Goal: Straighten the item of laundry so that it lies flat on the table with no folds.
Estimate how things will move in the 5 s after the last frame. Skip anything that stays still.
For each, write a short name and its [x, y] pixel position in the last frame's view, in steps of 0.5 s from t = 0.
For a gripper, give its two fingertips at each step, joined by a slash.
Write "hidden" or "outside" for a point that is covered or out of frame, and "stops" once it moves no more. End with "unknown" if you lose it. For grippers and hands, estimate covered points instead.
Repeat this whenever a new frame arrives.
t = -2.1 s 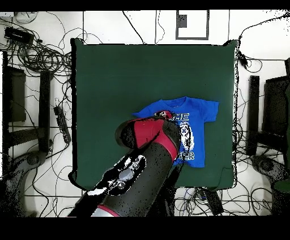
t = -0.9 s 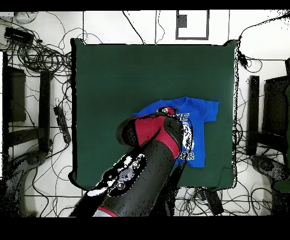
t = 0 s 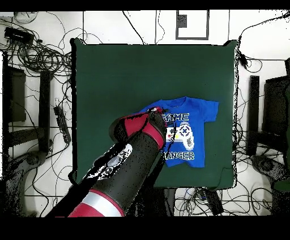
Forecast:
blue printed T-shirt: [179, 128] [179, 128] [179, 128] [179, 128] [179, 128] [180, 128] [180, 128] [181, 128] [184, 128] [186, 129] [186, 129]
gripper: [171, 112]/[175, 121] [166, 113]/[169, 122] [157, 116]/[161, 124] [149, 125]/[152, 133] [153, 137]/[156, 145] [162, 143]/[165, 151] [164, 143]/[167, 150] [172, 142]/[175, 150] [189, 139]/[193, 147] [195, 138]/[199, 146] [195, 138]/[198, 146]

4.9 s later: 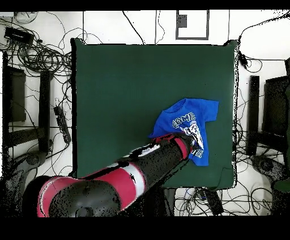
blue printed T-shirt: [186, 129] [186, 130] [186, 130] [186, 131] [186, 131] [186, 131] [186, 131] [185, 130] [185, 129] [185, 114] [186, 103]
gripper: [195, 138]/[198, 146] [192, 139]/[193, 148] [183, 145]/[184, 153] [179, 142]/[184, 149] [178, 134]/[183, 141] [189, 129]/[194, 136] [178, 124]/[182, 131] [175, 122]/[179, 129] [176, 120]/[180, 126] [177, 101]/[183, 106] [177, 88]/[184, 92]

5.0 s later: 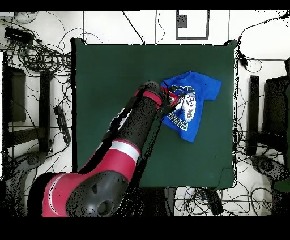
blue printed T-shirt: [186, 103] [186, 102] [183, 100] [178, 96] [155, 88] [150, 90] [152, 95] [155, 96] stops
gripper: [177, 88]/[184, 92] [179, 85]/[182, 93] [180, 83]/[181, 92] [173, 80]/[173, 88] [143, 76]/[143, 85] [137, 81]/[139, 90] [143, 96]/[146, 103] [147, 97]/[150, 105] [149, 94]/[151, 101] [150, 88]/[153, 96] [150, 88]/[153, 96]

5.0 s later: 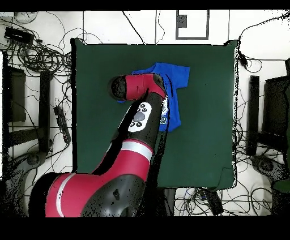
gripper: [150, 88]/[153, 96] [149, 86]/[152, 94] [148, 81]/[151, 89] [147, 79]/[150, 87] [146, 78]/[149, 86] [148, 74]/[150, 83] [143, 79]/[146, 89] [145, 91]/[147, 99] [154, 99]/[157, 107] [157, 102]/[160, 110] [158, 101]/[160, 109]

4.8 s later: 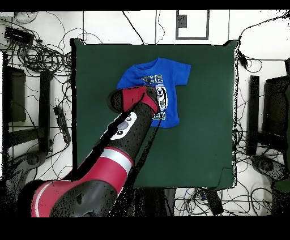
blue printed T-shirt: [155, 91] [155, 91] [156, 96] [159, 99] [161, 102] [164, 105] [165, 106] stops
gripper: [158, 101]/[160, 109] [158, 102]/[160, 110] [163, 112]/[164, 120] [169, 117]/[169, 125] [171, 119]/[171, 127] [176, 123]/[176, 132] [182, 129]/[183, 138] [181, 123]/[181, 132] [175, 107]/[176, 116] [167, 93]/[169, 102] [154, 80]/[156, 89]

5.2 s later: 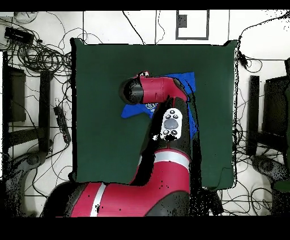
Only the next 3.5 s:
gripper: [152, 78]/[154, 86] [149, 79]/[152, 87] [150, 81]/[153, 89] [153, 88]/[153, 88] [153, 88]/[153, 88] [154, 84]/[154, 84] [158, 80]/[158, 80] [170, 73]/[170, 73]

